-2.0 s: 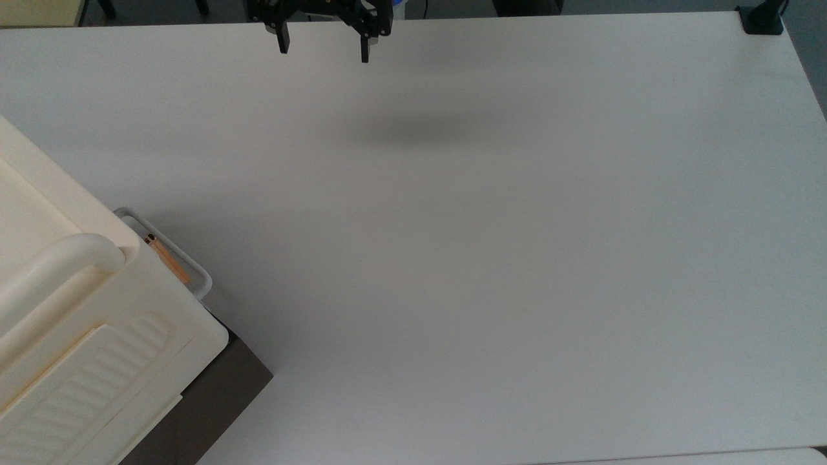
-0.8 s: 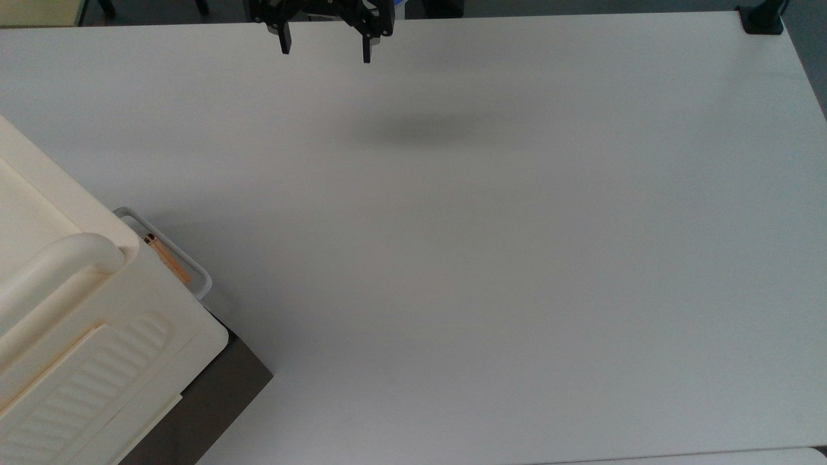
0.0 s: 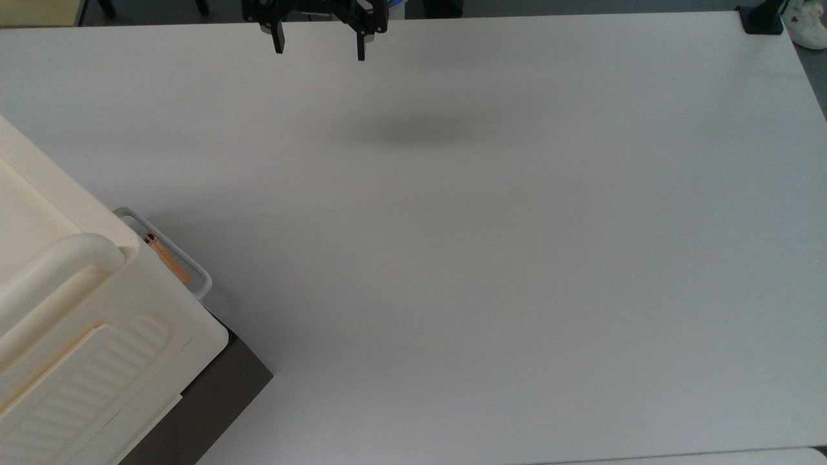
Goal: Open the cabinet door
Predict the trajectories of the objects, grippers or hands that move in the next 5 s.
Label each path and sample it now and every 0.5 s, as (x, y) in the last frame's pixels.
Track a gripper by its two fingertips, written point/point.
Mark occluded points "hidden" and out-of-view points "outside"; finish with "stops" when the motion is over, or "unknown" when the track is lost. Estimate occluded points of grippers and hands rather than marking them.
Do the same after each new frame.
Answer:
gripper: (287, 48)/(361, 54) (237, 33)/(318, 43) (182, 76)/(239, 89) (173, 139)/(215, 155) (187, 195)/(243, 219) (157, 215)/(201, 236) (148, 236)/(184, 255) (147, 239)/(165, 249) (148, 244)/(159, 250) (148, 244)/(160, 250) (158, 237)/(170, 242)

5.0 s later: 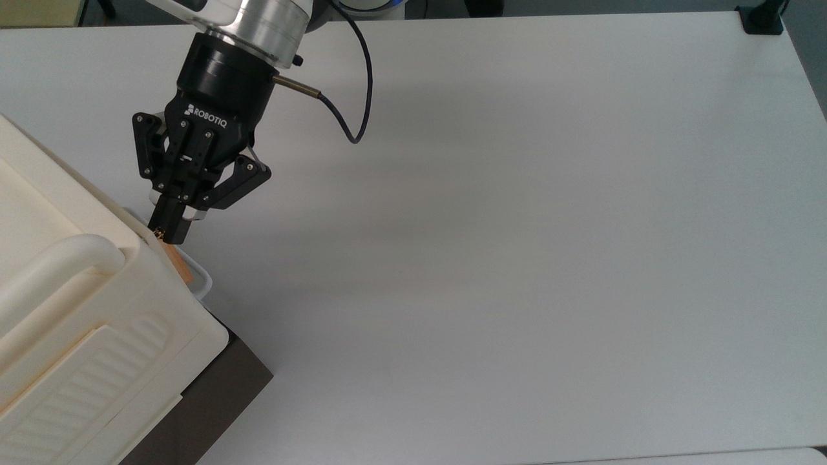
cream cabinet door with orange handle: (97, 198) (108, 187) (119, 172) (124, 162) (125, 159) (126, 157) (127, 156) (127, 148) (130, 107) (120, 80) (109, 65)
gripper: (157, 238)/(169, 244) (178, 216)/(190, 222) (207, 181)/(221, 187) (219, 122)/(272, 156) (231, 67)/(268, 106) (189, 102)/(213, 142) (155, 121)/(168, 162) (131, 106)/(148, 148) (160, 80)/(186, 123) (151, 29)/(186, 72) (136, 0)/(174, 39)

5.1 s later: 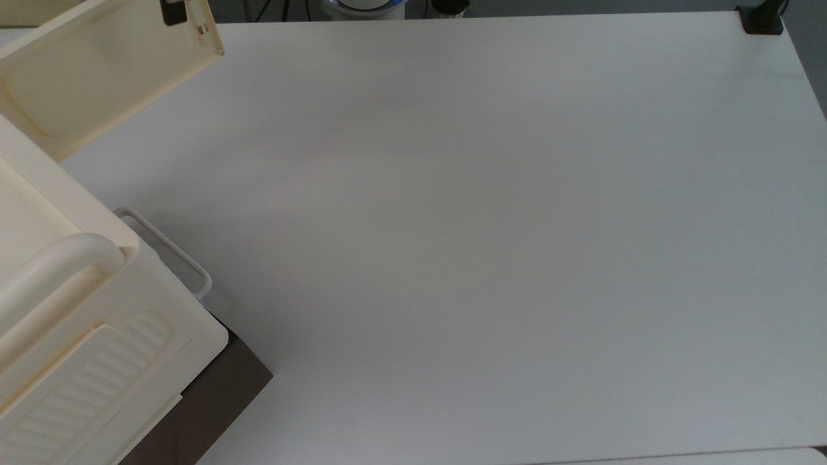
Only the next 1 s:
gripper: outside/(175, 24) outside outside

